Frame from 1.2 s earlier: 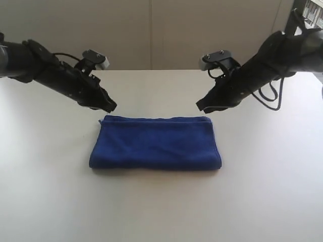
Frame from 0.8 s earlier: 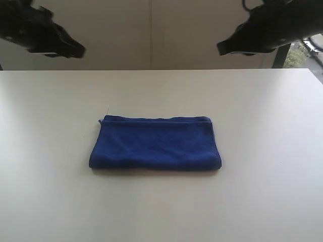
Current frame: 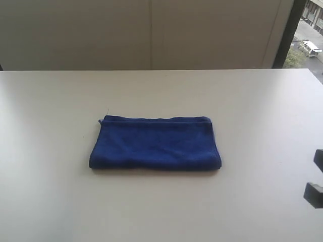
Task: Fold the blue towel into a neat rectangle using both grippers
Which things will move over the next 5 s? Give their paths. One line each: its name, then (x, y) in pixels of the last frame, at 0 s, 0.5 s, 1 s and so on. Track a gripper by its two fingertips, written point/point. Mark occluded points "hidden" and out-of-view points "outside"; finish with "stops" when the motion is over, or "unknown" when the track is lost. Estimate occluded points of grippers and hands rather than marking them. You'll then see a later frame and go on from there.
robot's right gripper: (319, 156)/(319, 156) (314, 174)/(314, 174) (314, 174)/(314, 174) (314, 174)/(314, 174) (314, 174)/(314, 174) (314, 173)/(314, 173) (314, 173)/(314, 173) (314, 173)/(314, 173) (316, 171)/(316, 171) outside outside

